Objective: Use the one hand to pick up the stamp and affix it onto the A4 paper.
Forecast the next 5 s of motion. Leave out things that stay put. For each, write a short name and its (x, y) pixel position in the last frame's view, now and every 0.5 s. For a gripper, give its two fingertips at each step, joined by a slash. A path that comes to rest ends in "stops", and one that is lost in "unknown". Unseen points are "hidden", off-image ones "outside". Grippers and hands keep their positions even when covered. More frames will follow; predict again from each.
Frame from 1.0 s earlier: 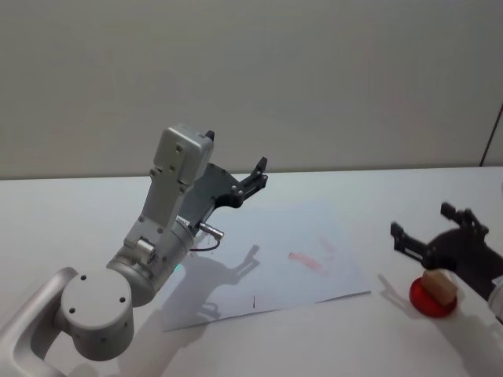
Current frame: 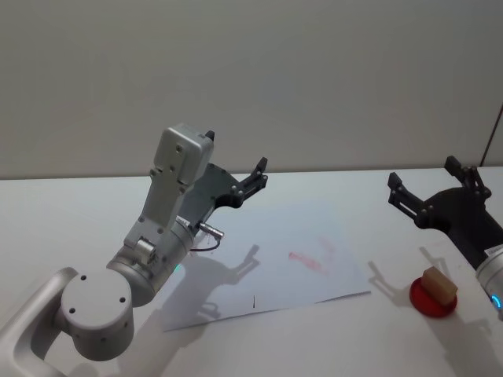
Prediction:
wooden block stamp: (439, 287) (439, 287) (439, 287) (439, 287) (439, 287) (439, 287) (441, 285) (435, 269) (395, 219) (366, 219) (339, 232)
robot's right gripper: (394, 179)/(447, 162) (396, 182)/(449, 166) (421, 222)/(475, 206) (438, 267)/(491, 252) (425, 284)/(474, 267) (421, 286)/(461, 270) (430, 283)/(447, 276) (428, 264)/(439, 259) (390, 213)/(400, 208) (338, 205)/(347, 199) (316, 233)/(323, 226)

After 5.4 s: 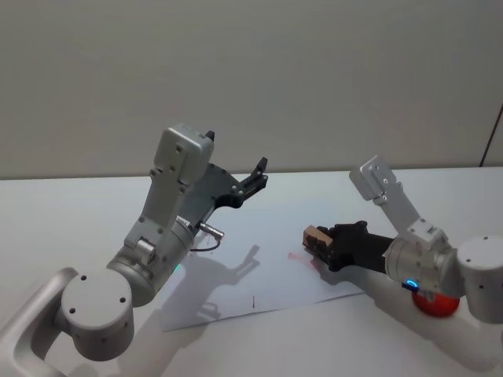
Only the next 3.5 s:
wooden block stamp: (317, 242) (316, 243) (323, 193) (376, 184) (420, 229) (437, 265) (440, 274) (442, 284)
robot's right gripper: (312, 242)/(319, 235) (310, 242)/(317, 236) (316, 192)/(324, 186) (374, 177)/(384, 173) (416, 230)/(426, 226) (433, 266)/(443, 262) (434, 279)/(444, 275) (428, 284)/(449, 275)

